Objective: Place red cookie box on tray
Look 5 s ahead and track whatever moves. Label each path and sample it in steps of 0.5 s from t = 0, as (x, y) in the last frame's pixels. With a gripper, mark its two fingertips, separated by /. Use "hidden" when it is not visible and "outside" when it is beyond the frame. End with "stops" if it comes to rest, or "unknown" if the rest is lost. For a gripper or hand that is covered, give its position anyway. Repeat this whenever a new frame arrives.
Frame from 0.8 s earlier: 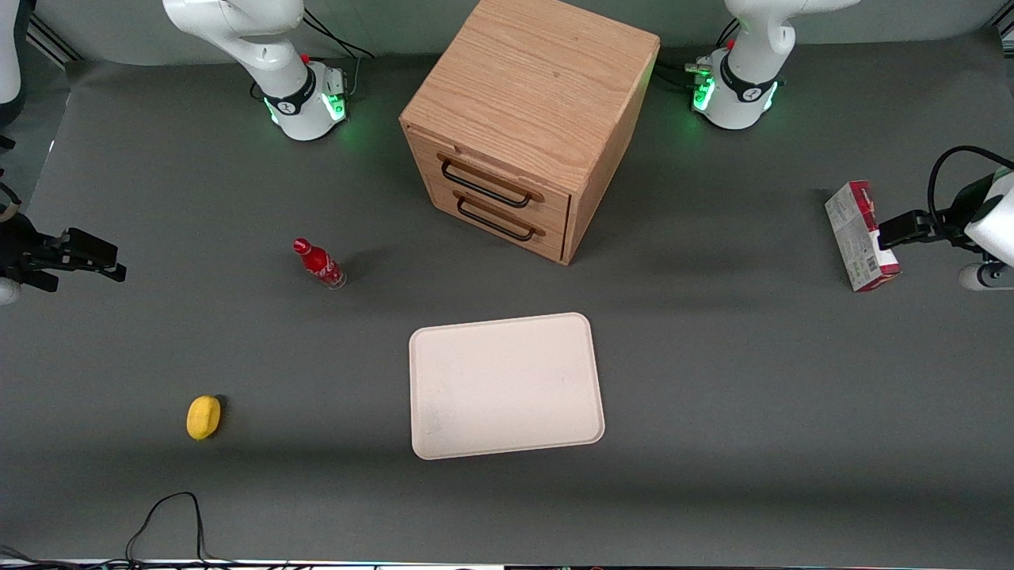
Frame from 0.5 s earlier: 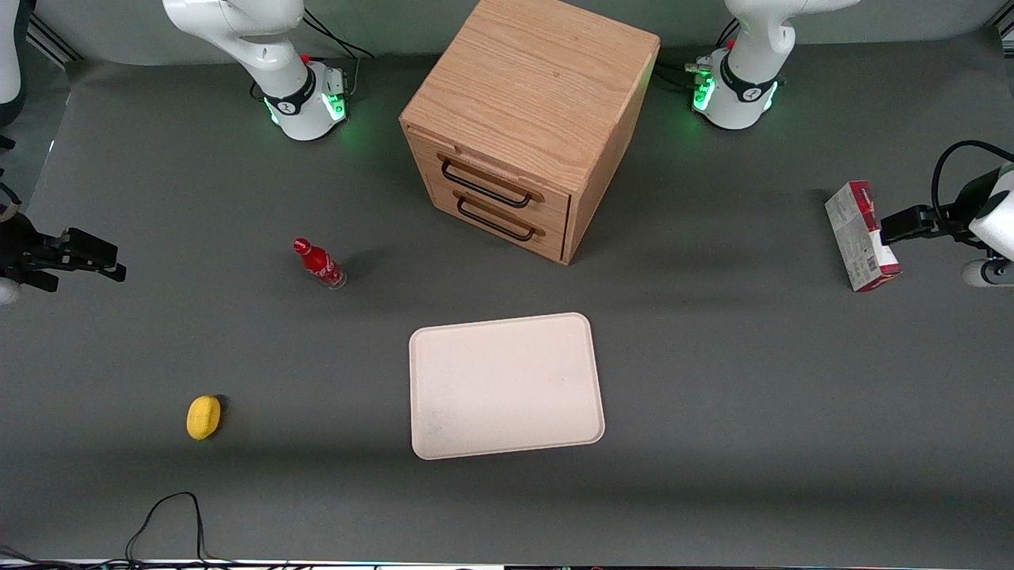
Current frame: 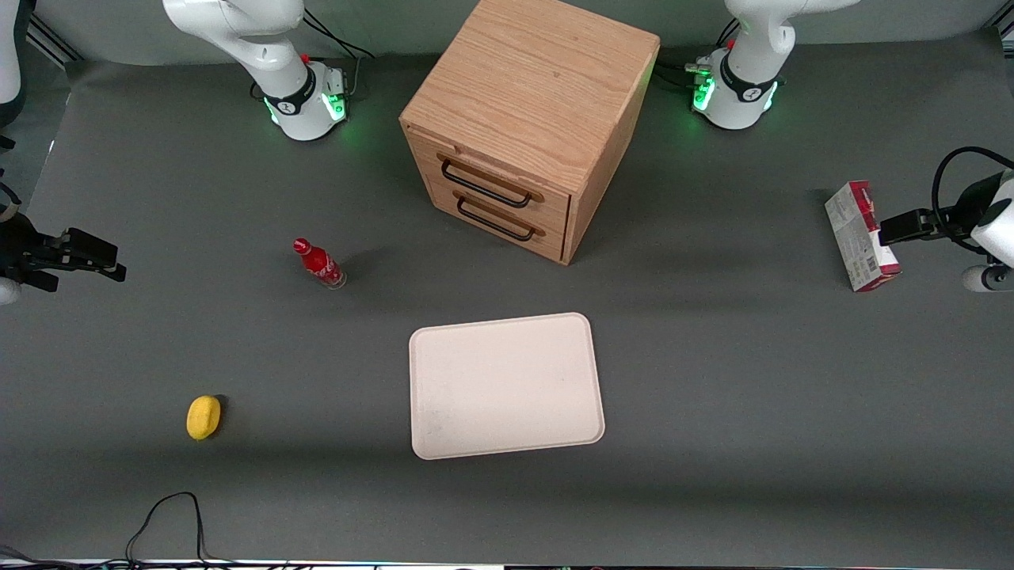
red and white cookie box: (862, 236) (862, 236) (862, 236) (862, 236) (862, 236) (862, 236) (862, 236) (862, 236) (862, 236) (860, 236) (925, 209)
right gripper: (879, 239)/(882, 228) (942, 227)/(953, 217) (994, 214)/(1005, 209) (965, 212)/(975, 207) (918, 217)/(933, 209) (883, 224)/(902, 217) (848, 231)/(871, 225) (838, 234)/(868, 228) (844, 233)/(873, 226) (852, 233)/(867, 228) (912, 206)/(925, 199)

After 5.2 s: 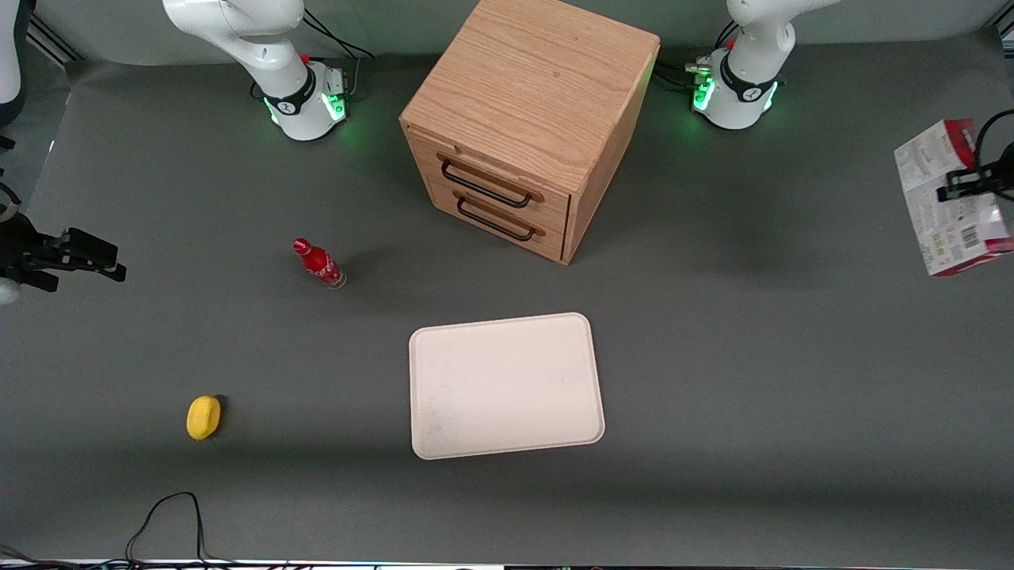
red and white cookie box: (952, 198) (962, 212) (830, 264) (685, 321) (587, 362) (575, 370) stops
right gripper: (938, 195)/(951, 187) (951, 209)/(965, 199) (814, 258)/(829, 252) (670, 318)/(685, 314) (576, 361)/(593, 359) (564, 370)/(581, 368) (560, 372)/(587, 369) (557, 373)/(588, 369) (554, 373)/(588, 369) (608, 346)/(638, 342) (750, 276)/(774, 268)

